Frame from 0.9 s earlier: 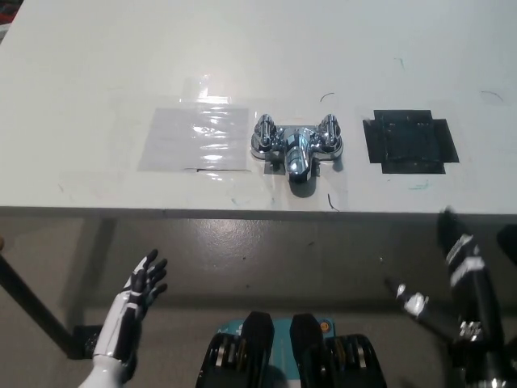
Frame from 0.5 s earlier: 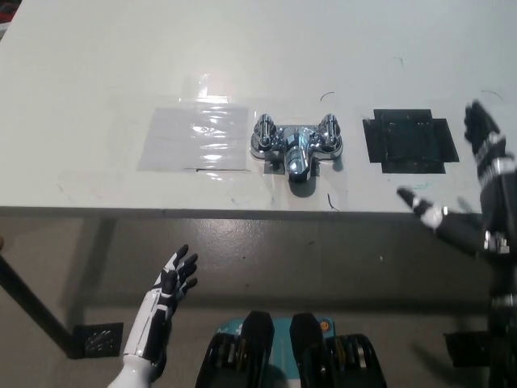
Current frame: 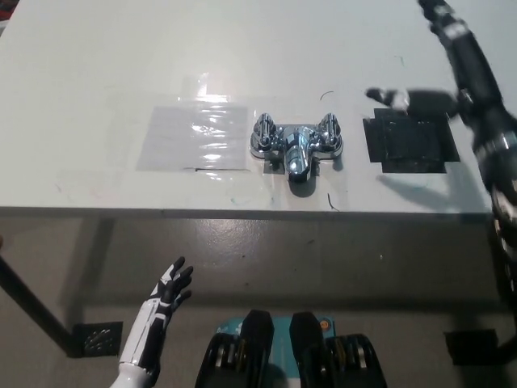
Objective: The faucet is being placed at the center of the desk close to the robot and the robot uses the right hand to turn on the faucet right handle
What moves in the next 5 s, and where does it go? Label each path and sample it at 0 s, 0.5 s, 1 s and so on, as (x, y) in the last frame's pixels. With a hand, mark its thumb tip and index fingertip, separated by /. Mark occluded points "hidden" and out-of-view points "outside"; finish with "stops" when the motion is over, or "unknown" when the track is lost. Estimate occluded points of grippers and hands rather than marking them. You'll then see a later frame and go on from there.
left robot hand: (171, 281)/(183, 258) (170, 285)/(180, 261) (170, 286)/(180, 261) (170, 281)/(178, 255) (170, 277)/(178, 250) (170, 275)/(178, 247) stops
right robot hand: (368, 93)/(417, 0) (323, 75)/(349, 0) (311, 85)/(315, 14) (308, 86)/(303, 15) (307, 95)/(300, 27) (306, 104)/(297, 38) (311, 123)/(304, 60) (324, 134)/(312, 77) (326, 138)/(314, 86) (325, 137)/(319, 83) (325, 133)/(333, 81)

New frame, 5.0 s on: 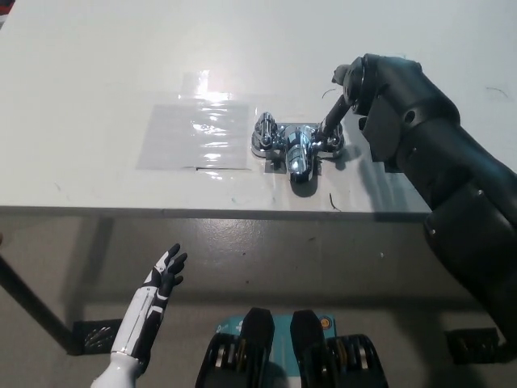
chrome faucet lever handle: (333, 131) (338, 130) (345, 126) (349, 118) (347, 115) (345, 116) stops
left robot hand: (170, 272)/(179, 244) (169, 272)/(177, 244) (169, 271)/(177, 242) (169, 270)/(178, 240) (168, 270)/(177, 241) (167, 272)/(176, 244) (167, 275)/(176, 249) (168, 274)/(176, 249) (170, 257)/(178, 231) (170, 234)/(179, 209) (162, 223)/(172, 198)
right robot hand: (325, 133)/(333, 81) (332, 135)/(340, 84) (342, 134)/(354, 87) (357, 127)/(372, 87) (400, 104)/(414, 65) (443, 38)/(460, 20) (429, 76)/(448, 38) (396, 157)/(422, 106) (412, 123)/(442, 52) (449, 133)/(484, 41) (442, 198)/(473, 136)

